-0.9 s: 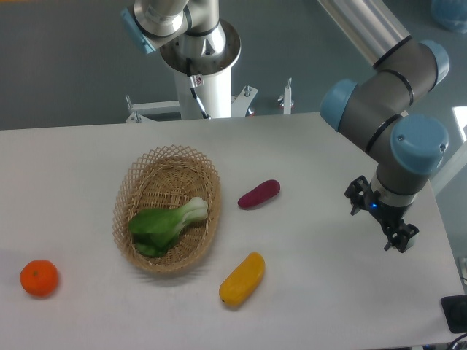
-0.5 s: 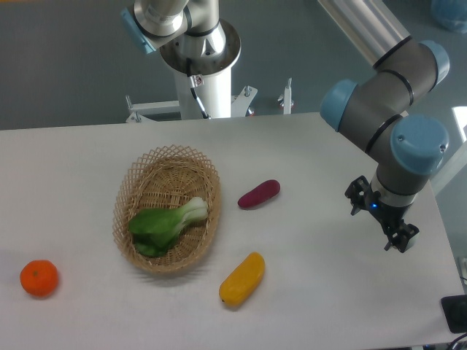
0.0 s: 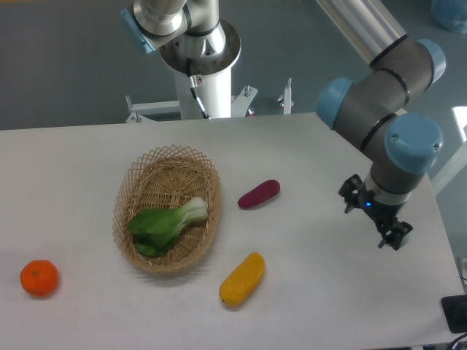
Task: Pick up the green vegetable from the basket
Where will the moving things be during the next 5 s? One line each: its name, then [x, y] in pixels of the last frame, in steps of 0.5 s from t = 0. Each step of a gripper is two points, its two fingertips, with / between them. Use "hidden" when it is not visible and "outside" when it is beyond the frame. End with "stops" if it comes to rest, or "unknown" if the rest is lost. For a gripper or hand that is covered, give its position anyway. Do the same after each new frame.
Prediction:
green bok choy: [163, 227] [163, 227] [163, 227] [163, 227] [163, 227] [163, 227] [166, 231] [182, 241] [198, 251] [220, 258] [263, 253]
gripper: [386, 244]/[355, 212] [345, 247]/[313, 218] [277, 241]/[247, 213] [186, 237]/[163, 208] [185, 234]/[163, 206] [190, 230]/[168, 203] [188, 232]/[173, 213] [193, 229]/[186, 221] [209, 230]/[201, 222] [239, 246]/[228, 238] [288, 251]/[276, 244]

